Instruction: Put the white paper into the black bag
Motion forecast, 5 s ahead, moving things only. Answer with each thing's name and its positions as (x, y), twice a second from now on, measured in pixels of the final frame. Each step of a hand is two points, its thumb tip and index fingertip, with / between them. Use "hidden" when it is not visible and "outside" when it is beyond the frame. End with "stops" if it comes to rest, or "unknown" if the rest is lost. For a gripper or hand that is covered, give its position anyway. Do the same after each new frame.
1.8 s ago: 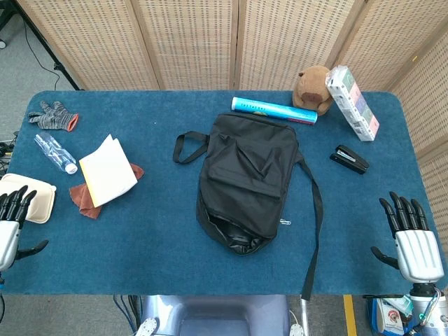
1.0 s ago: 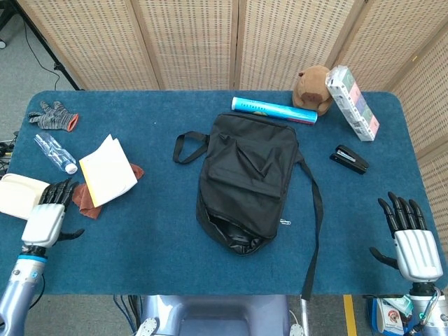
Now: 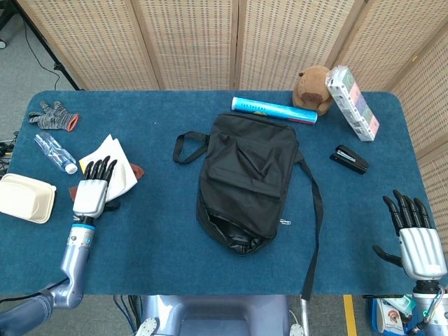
white paper booklet with yellow spine: (109, 171) (107, 169) (103, 167) (101, 165) (108, 158) (119, 148) (126, 140) (130, 137) (134, 142) (155, 173) (189, 212)
left robot hand: (119, 204)/(116, 160) (107, 196)/(109, 155) (104, 189)/(107, 166) (103, 180)/(106, 169) (108, 166)/(111, 156) (116, 154)/(119, 145) (122, 148)/(126, 138) (125, 145)/(129, 135) (126, 152)/(130, 144) (139, 184)/(144, 178) (170, 221)/(176, 220)
right robot hand: (374, 246)/(384, 197) (372, 247)/(382, 197) (366, 251)/(372, 200) (349, 249)/(351, 197) (307, 244)/(304, 192) (267, 244)/(264, 194) (247, 242)/(247, 193) (249, 231)/(246, 190) (257, 215)/(256, 193) (266, 200)/(266, 186) (267, 190)/(265, 176)

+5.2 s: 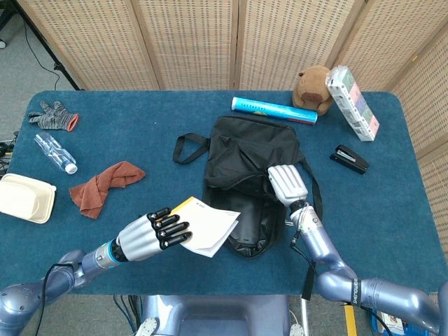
white paper booklet with yellow spine: (203, 226) (229, 220) (243, 213) (245, 212) (239, 204) (234, 196) stops
left robot hand: (184, 232)/(191, 234) (218, 228)/(225, 228) (239, 223)/(246, 220) (244, 225)/(251, 223) (241, 222)/(247, 217) (239, 216)/(244, 205) (238, 219)/(249, 203) (216, 217)/(230, 194) (167, 205)/(180, 173) (126, 186)/(126, 145) (105, 180)/(94, 135)
right robot hand: (265, 188)/(263, 174) (267, 183)/(265, 169) (268, 181)/(266, 167) (269, 183)/(267, 169) (270, 183)/(268, 169) (270, 181)/(268, 167) (275, 180)/(273, 165) (279, 183)/(277, 168) (283, 194)/(281, 178) (269, 218)/(267, 202) (258, 228)/(244, 198)

